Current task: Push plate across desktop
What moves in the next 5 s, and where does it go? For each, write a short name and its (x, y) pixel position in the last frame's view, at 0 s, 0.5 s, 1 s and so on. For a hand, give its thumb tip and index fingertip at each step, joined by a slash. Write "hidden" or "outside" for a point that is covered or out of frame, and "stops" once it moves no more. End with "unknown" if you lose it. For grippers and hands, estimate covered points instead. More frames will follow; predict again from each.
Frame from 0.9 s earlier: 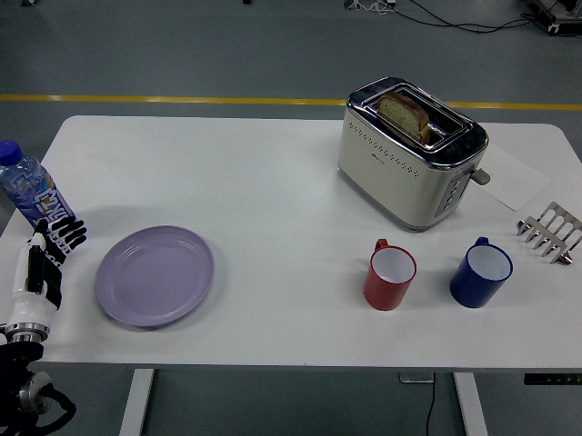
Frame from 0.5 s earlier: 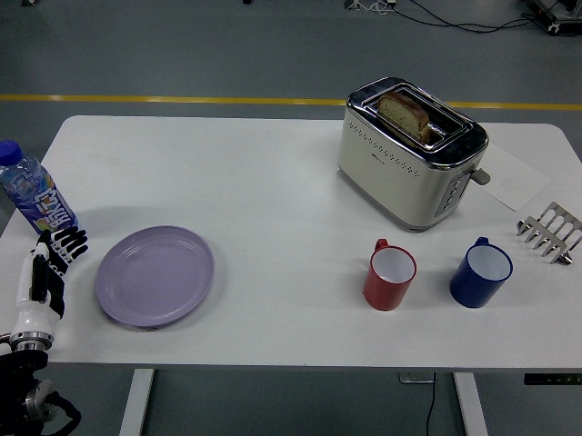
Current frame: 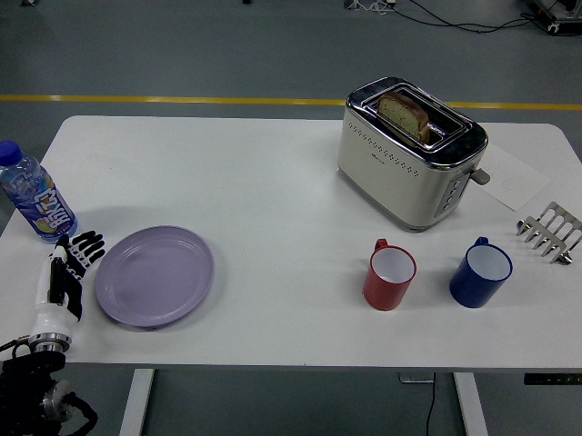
purple plate: (155, 276) (163, 278) (173, 279) (186, 279) (203, 279) (220, 283) (234, 287) (247, 292) (259, 296) stops
black and white robot hand: (65, 236)/(93, 233) (83, 229)/(111, 226) (95, 229)/(122, 226) (109, 227)/(136, 225) (128, 225)/(155, 223) (148, 227)/(175, 225) (167, 230)/(193, 229) (183, 231)/(210, 232) (198, 233)/(224, 234) (198, 228)/(224, 229) (176, 205)/(203, 206)

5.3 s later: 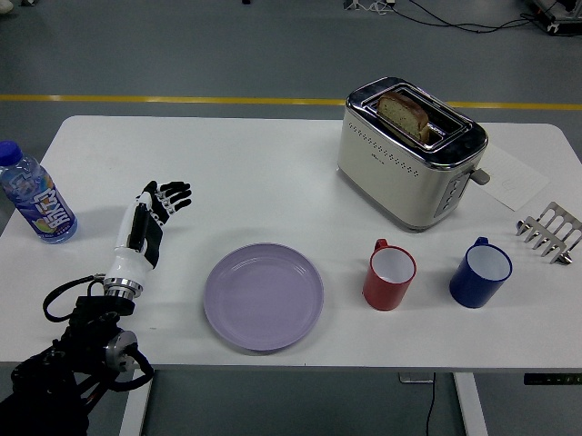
black and white robot hand: (154, 183)/(182, 183) (62, 172)/(95, 172) (15, 194)/(45, 191) (0, 203)/(28, 198) (0, 199)/(27, 194) (5, 195)/(33, 190) (26, 194)/(59, 189) (63, 196)/(95, 192) (90, 206)/(121, 203) (105, 214)/(134, 213) (85, 218)/(115, 213)

